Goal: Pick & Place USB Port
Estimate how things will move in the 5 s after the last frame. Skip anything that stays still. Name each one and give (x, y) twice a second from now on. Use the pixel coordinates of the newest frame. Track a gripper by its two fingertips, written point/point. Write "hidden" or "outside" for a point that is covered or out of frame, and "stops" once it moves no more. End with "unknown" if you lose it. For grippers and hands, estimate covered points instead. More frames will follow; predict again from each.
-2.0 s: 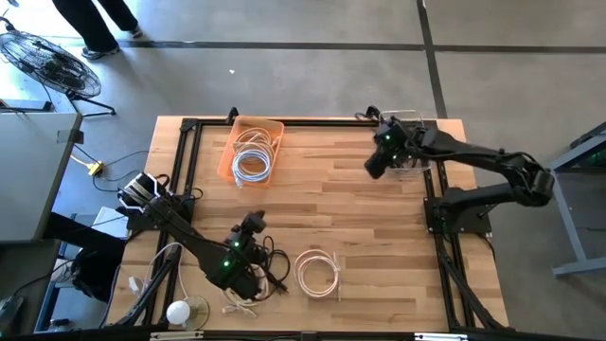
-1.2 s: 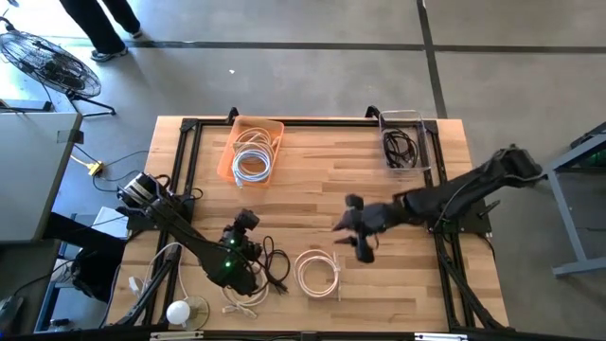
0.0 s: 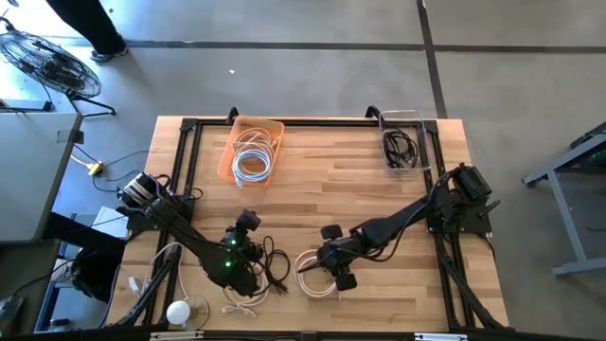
white coiled cable: (317, 274) (317, 272) (316, 271) (316, 270) (316, 270) (317, 270) (316, 265) (315, 260) (312, 262) (303, 270) (296, 277)
robot's left gripper: (255, 212)/(250, 220) (256, 213)/(251, 220) (256, 213)/(251, 220) (256, 213)/(251, 220) (257, 213)/(251, 221) (257, 213)/(251, 221) (257, 213)/(252, 221) (263, 212)/(258, 218) (271, 226)/(264, 231) (272, 251)/(264, 253) (270, 276)/(264, 276)
robot's right gripper: (325, 271)/(322, 261) (324, 270)/(321, 261) (323, 267)/(320, 258) (321, 264)/(318, 255) (321, 261)/(318, 252) (322, 261)/(319, 252) (319, 252)/(319, 247) (316, 247)/(316, 247) (310, 246)/(310, 246) (303, 248)/(303, 247) (292, 258)/(291, 258)

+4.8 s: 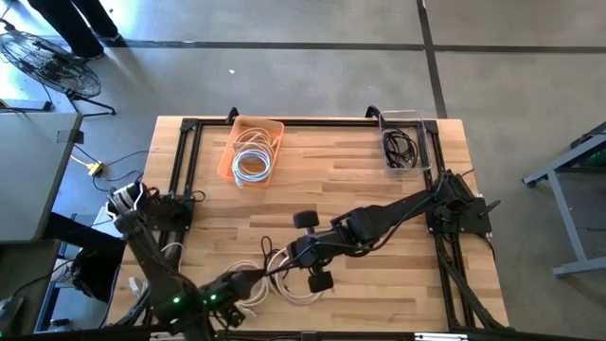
white coiled cable: (296, 277) (296, 278) (295, 278) (295, 278) (295, 278) (291, 267) (281, 239) (270, 212) (265, 188) (261, 164) (258, 141)
robot's left gripper: (267, 270)/(261, 270) (276, 274)/(269, 274) (285, 285)/(278, 285) (286, 282)/(285, 282) (285, 282)/(284, 282) (285, 284)/(284, 284) (281, 275)/(280, 275) (264, 226)/(263, 227) (261, 173)/(260, 175) (239, 127)/(239, 128) (254, 124)/(254, 126)
robot's right gripper: (294, 257)/(294, 257) (292, 258)/(292, 257) (292, 258)/(292, 257) (292, 258)/(292, 258) (294, 265)/(292, 258) (298, 270)/(295, 257) (292, 255)/(290, 240) (317, 253)/(317, 238) (324, 248)/(325, 235) (327, 250)/(329, 237) (327, 251)/(329, 238)

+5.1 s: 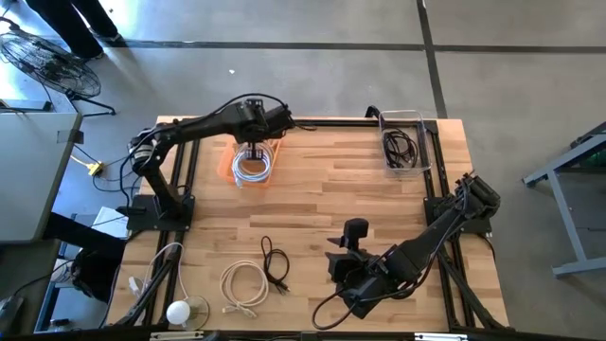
robot's left gripper: (254, 127)/(254, 128) (254, 136)/(254, 142) (255, 134)/(252, 152) (251, 198)/(242, 217) (241, 257)/(231, 276) (248, 264)/(238, 283) (251, 267)/(241, 286) (257, 267)/(246, 285) stops
robot's right gripper: (327, 251)/(329, 238) (327, 251)/(329, 239) (328, 250)/(329, 238) (331, 248)/(333, 236) (330, 248)/(332, 236) (328, 245)/(330, 233) (328, 247)/(330, 235) (326, 250)/(327, 239) (324, 256)/(325, 244) (323, 257)/(324, 245) (320, 260)/(320, 248)

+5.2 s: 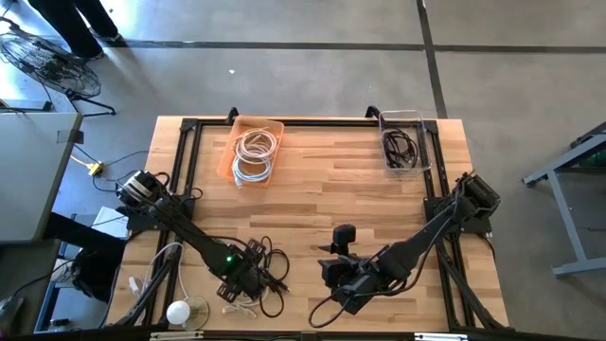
off-white coiled cable: (243, 286) (243, 289) (242, 291) (241, 282) (235, 224) (246, 170) (250, 152) (252, 149) stops
robot's left gripper: (256, 264)/(245, 281) (260, 269)/(249, 285) (263, 277)/(262, 277) (261, 268)/(261, 268) (253, 219)/(253, 220) (258, 160)/(258, 161) (251, 122)/(251, 122) (261, 128)/(260, 128) (260, 131)/(259, 134) (257, 118)/(254, 126) (266, 149)/(262, 159)

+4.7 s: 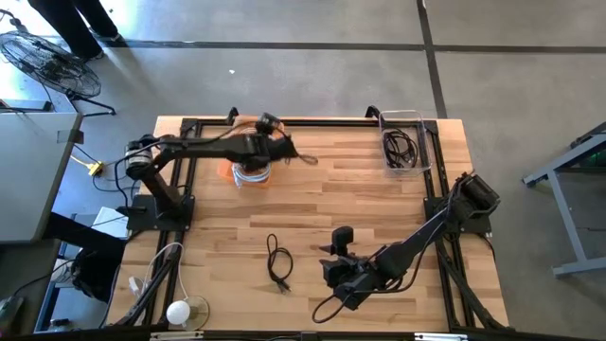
black coiled cable: (278, 263) (278, 263) (278, 263) (278, 263) (278, 263) (278, 262) (280, 261) (283, 261) (287, 260) (294, 259) (307, 254)
robot's left gripper: (262, 122)/(257, 131) (261, 182)/(257, 193) (265, 219)/(258, 229) (270, 233)/(259, 237) (270, 238)/(259, 242) (273, 241)/(263, 244) (274, 246)/(264, 249) (274, 246)/(263, 249) (271, 248)/(271, 248) (280, 251)/(280, 251) (293, 245)/(293, 245)
robot's right gripper: (321, 259)/(321, 248) (321, 260)/(321, 249) (318, 262)/(318, 251) (318, 263)/(318, 252) (319, 265)/(318, 253) (319, 264)/(318, 253) (318, 263)/(318, 251) (318, 263)/(318, 251) (318, 263)/(317, 251) (315, 268)/(314, 257) (319, 280)/(317, 270)

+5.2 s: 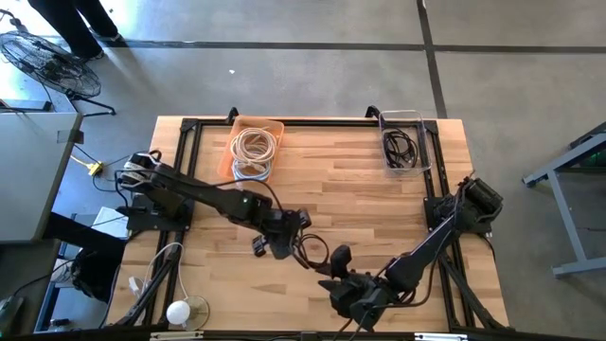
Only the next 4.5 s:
black coiled cable: (312, 251) (313, 249) (313, 247) (314, 247) (322, 238) (343, 213) (374, 170) (404, 139) (404, 137) (400, 142)
robot's left gripper: (297, 242)/(297, 242) (298, 240)/(298, 240) (298, 240)/(298, 240) (301, 235)/(300, 235) (306, 232)/(303, 234) (275, 231)/(270, 235) (251, 229)/(247, 234) (239, 223)/(235, 229) (236, 211)/(233, 217) (234, 212)/(232, 219)
robot's right gripper: (319, 282)/(317, 271) (322, 268)/(320, 258) (318, 261)/(317, 251) (319, 259)/(319, 258) (322, 256)/(322, 254) (333, 234)/(334, 232) (371, 186)/(372, 185) (403, 152)/(404, 151) (400, 152)/(401, 151) (400, 148)/(407, 144)

